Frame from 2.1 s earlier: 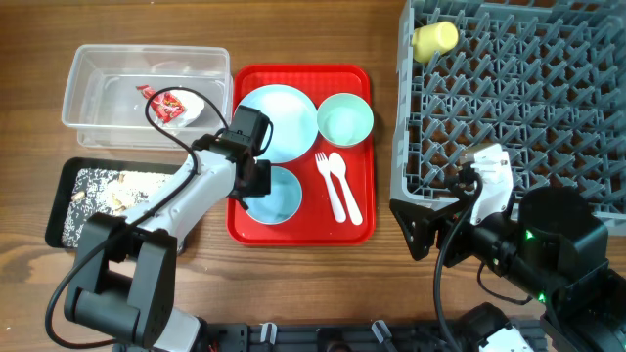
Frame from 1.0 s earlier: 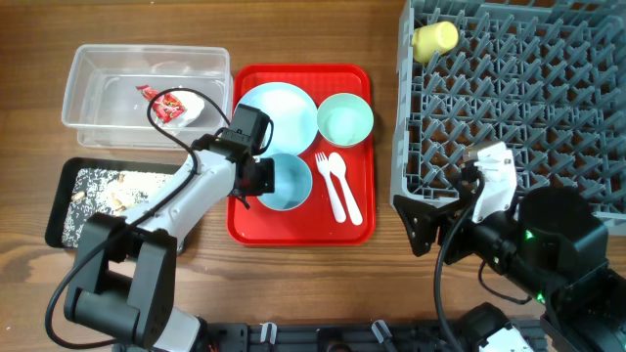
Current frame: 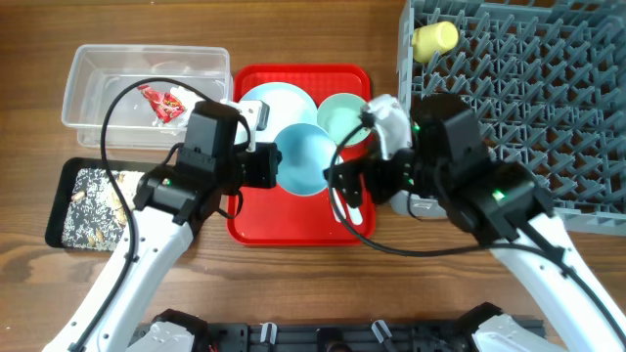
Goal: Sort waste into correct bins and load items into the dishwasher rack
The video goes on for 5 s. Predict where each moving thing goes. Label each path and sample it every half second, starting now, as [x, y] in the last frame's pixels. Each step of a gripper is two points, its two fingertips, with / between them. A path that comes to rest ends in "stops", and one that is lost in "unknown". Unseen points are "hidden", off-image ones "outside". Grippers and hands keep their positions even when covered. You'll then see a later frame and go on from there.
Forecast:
light blue bowl: [304, 159] [314, 160] [319, 159] [322, 159] [323, 165] [324, 164] [356, 139] hidden hidden [346, 113] [347, 112]
robot's left gripper: [282, 156]/[282, 156] [296, 156]/[296, 156] [304, 148]/[304, 148] [305, 148]/[305, 148] [301, 145]/[311, 149] [293, 137]/[321, 147] [275, 125]/[307, 140] [265, 128]/[297, 140] [264, 132]/[297, 144] [263, 136]/[298, 149] [255, 137]/[293, 149]
robot's right gripper: [323, 174]/[363, 148] [319, 172]/[357, 144] [314, 171]/[347, 142] [320, 164]/[340, 146] [322, 162]/[338, 149] [323, 161]/[337, 149] [351, 132]/[373, 124] [434, 96]/[464, 96] [439, 86]/[465, 82] [443, 90]/[470, 85] [397, 114]/[428, 114]

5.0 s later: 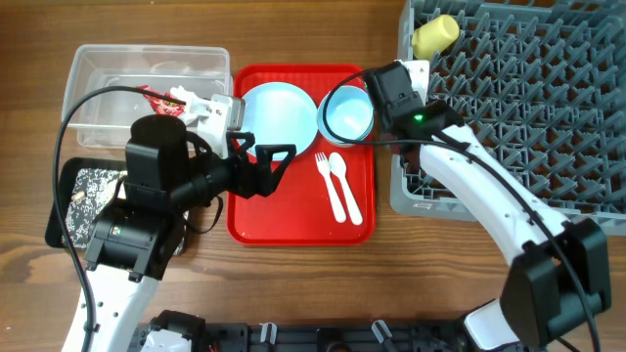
light blue bowl: [347, 112] [346, 114] [345, 114] [345, 114] [341, 108] [341, 99] [365, 82] hidden [483, 57] [476, 70] [468, 82]
robot's right gripper: [397, 114]/[428, 114] [364, 107]/[397, 108] [353, 101]/[383, 102] [360, 106]/[380, 107] [370, 107]/[371, 107] [374, 99]/[375, 99] [412, 82]/[412, 82] [497, 59]/[498, 59] [491, 51]/[491, 51] [462, 59]/[462, 59] [470, 57]/[470, 57]

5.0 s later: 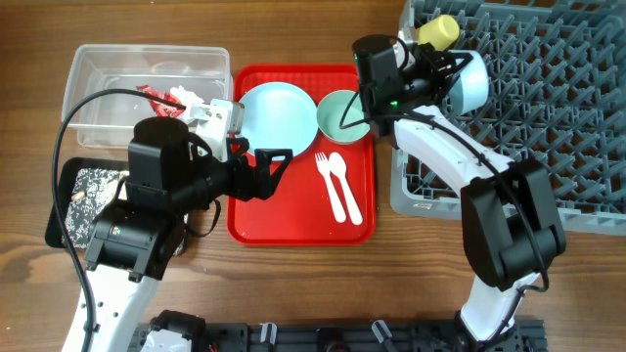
light blue bowl: [468, 82] [468, 88] [461, 95] [450, 97] [439, 99] [436, 97] [432, 99] stops
robot's left gripper: [250, 143]/[290, 154] [250, 143]/[290, 154] [250, 143]/[290, 154] [250, 143]/[290, 154] [250, 142]/[290, 155] [250, 142]/[290, 155] [250, 142]/[290, 155] [250, 142]/[290, 155] [250, 141]/[290, 154] [237, 128]/[284, 140] [217, 120]/[269, 131]
robot's right gripper: [470, 57]/[470, 57] [466, 61]/[466, 61] [454, 68]/[454, 68] [443, 76]/[443, 66] [428, 76]/[431, 56] [415, 79]/[418, 56] [416, 88]/[421, 69] [415, 91]/[425, 72] [393, 86]/[407, 72] [403, 53]/[428, 50] [389, 51]/[414, 38]

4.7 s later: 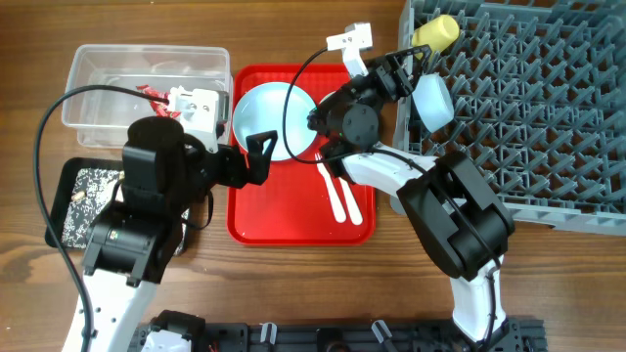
mint green bowl: [345, 117] [345, 117] [345, 117] [345, 117] [345, 117] [345, 117] [341, 118] [336, 118] [336, 117] [343, 89] [393, 87]
robot's left gripper: [225, 125]/[275, 134] [211, 118]/[264, 127] [206, 117]/[260, 124] [213, 130]/[264, 132] [213, 132]/[264, 133] [199, 158]/[252, 161] [195, 161]/[249, 165] stops
robot's right gripper: [405, 54]/[428, 48] [376, 44]/[403, 31] [414, 50]/[467, 28] [345, 106]/[398, 95] [327, 102]/[372, 96] [340, 107]/[379, 103] [345, 112]/[374, 111] [359, 111]/[361, 111] [364, 113]/[365, 113] [373, 84]/[373, 84] [444, 78]/[445, 78]

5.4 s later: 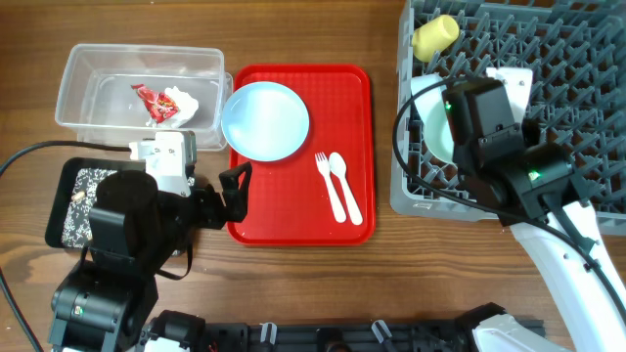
mint green bowl: [454, 129] hidden [504, 171] hidden hidden [485, 141] [477, 149] [468, 157] [465, 161] [475, 142] [476, 140]
robot's right gripper: [504, 128]/[504, 128] [526, 146]/[527, 146] [561, 169]/[561, 169] [513, 145]/[514, 144] [501, 139]/[501, 139] [507, 135]/[508, 135] [526, 146]/[527, 146] [517, 162]/[517, 162] [483, 150]/[483, 150] [487, 127]/[488, 126] [477, 123]/[478, 123]

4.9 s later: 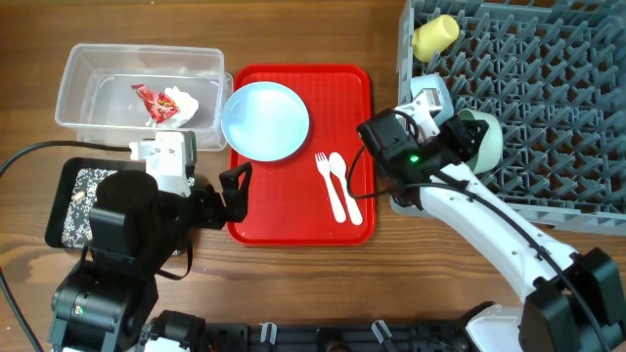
mint green bowl: [477, 141] [471, 139] [462, 153] [462, 155] [458, 156] [447, 164] [435, 171] stops
robot's left gripper: [195, 162]/[249, 166] [195, 162]/[249, 165] [195, 162]/[249, 165] [195, 161]/[249, 165] [195, 161]/[249, 164] [195, 160]/[249, 164] [195, 158]/[249, 163] [195, 158]/[249, 162] [195, 158]/[249, 162] [187, 152]/[242, 155] [182, 152]/[238, 152]
robot's right gripper: [484, 125]/[484, 125] [467, 117]/[467, 117] [459, 132]/[459, 132] [458, 134]/[458, 134] [447, 136]/[447, 135] [421, 151]/[429, 137] [416, 158]/[429, 143] [401, 143]/[419, 130] [406, 99]/[434, 100] [388, 59]/[444, 71] [305, 108]/[353, 86]

